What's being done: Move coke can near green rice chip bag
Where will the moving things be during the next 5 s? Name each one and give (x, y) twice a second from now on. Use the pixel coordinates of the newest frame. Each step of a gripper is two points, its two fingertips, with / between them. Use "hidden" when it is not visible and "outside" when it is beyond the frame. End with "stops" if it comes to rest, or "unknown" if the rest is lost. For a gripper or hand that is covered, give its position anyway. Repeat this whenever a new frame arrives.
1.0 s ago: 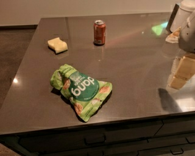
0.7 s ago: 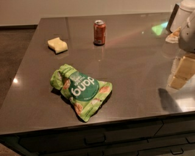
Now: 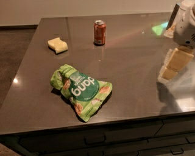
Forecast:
robot gripper with beige fingers: (161, 80)/(165, 34) (150, 67)/(160, 28) (139, 55)/(154, 22) (130, 46)/(148, 18) (121, 39)/(140, 16) (114, 36)/(133, 15) (107, 34)/(126, 14) (100, 32)/(119, 13) (95, 31)/(113, 14) (90, 32)/(108, 15) (87, 33)/(103, 18)

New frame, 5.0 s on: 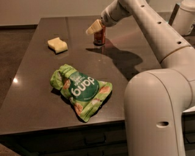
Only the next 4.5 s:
red coke can: (100, 33) (99, 33) (99, 35) (99, 38) (100, 41) (96, 45) (93, 49) (92, 53) (92, 55) (94, 57)
robot gripper with beige fingers: (87, 33)/(103, 18) (91, 31)/(100, 23) (92, 33)/(99, 26) (93, 36)/(100, 29) (94, 40)/(101, 32) (90, 45)/(97, 36) (87, 49)/(94, 40) (86, 53)/(93, 44) (85, 57)/(93, 47) (83, 62)/(99, 38)

